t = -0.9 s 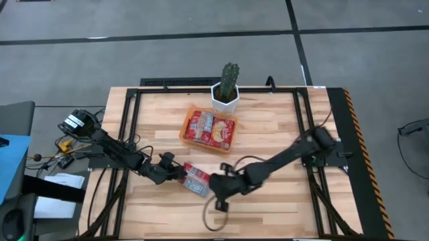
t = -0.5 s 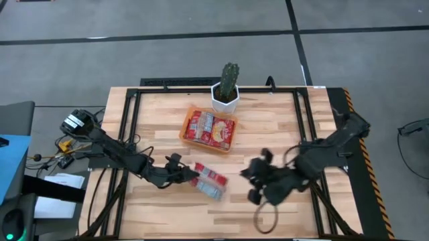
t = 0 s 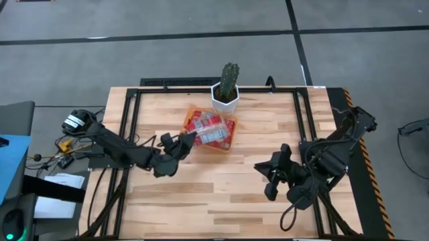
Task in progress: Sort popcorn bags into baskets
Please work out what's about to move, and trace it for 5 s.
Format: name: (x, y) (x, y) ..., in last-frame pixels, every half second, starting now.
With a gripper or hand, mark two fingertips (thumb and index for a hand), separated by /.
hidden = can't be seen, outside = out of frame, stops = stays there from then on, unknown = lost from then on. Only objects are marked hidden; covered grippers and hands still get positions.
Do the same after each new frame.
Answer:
red popcorn bag in clear wrapper: (207, 129) (212, 129) (217, 129) (222, 129) (222, 131) stops
robot's left gripper: (196, 133)/(196, 133) (203, 131)/(203, 131) (214, 132)/(214, 132) (215, 133)/(215, 133) (215, 136)/(215, 132) (215, 146)/(214, 141) (199, 150)/(201, 145) (179, 144)/(183, 147) (179, 145)/(183, 148) (176, 147)/(180, 151) (154, 127)/(155, 137)
robot's right gripper: (254, 168)/(255, 165) (254, 168)/(255, 165) (253, 168)/(255, 165) (253, 167)/(254, 165) (253, 167)/(255, 165) (248, 166)/(249, 163) (236, 150)/(237, 148) (227, 144)/(227, 144) (230, 142)/(230, 142) (231, 143)/(231, 142) (266, 145)/(266, 143)

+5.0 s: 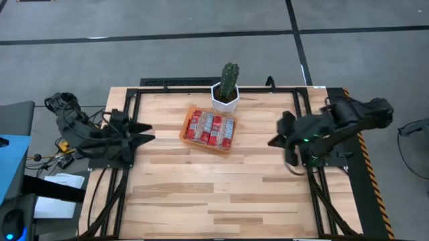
human hand: outside outside outside outside outside outside (2, 228)/(18, 224) (3, 225)/(21, 222) (5, 222)/(24, 221) (5, 220)/(23, 217) (5, 218)/(22, 212)
robot's left gripper: (154, 127)/(155, 137) (152, 133)/(147, 142) (153, 142)/(148, 154) (161, 150)/(157, 162) (163, 152)/(161, 162) stops
robot's right gripper: (266, 145)/(266, 143) (284, 137)/(283, 135) (279, 136)/(279, 135) (270, 143)/(270, 141) stops

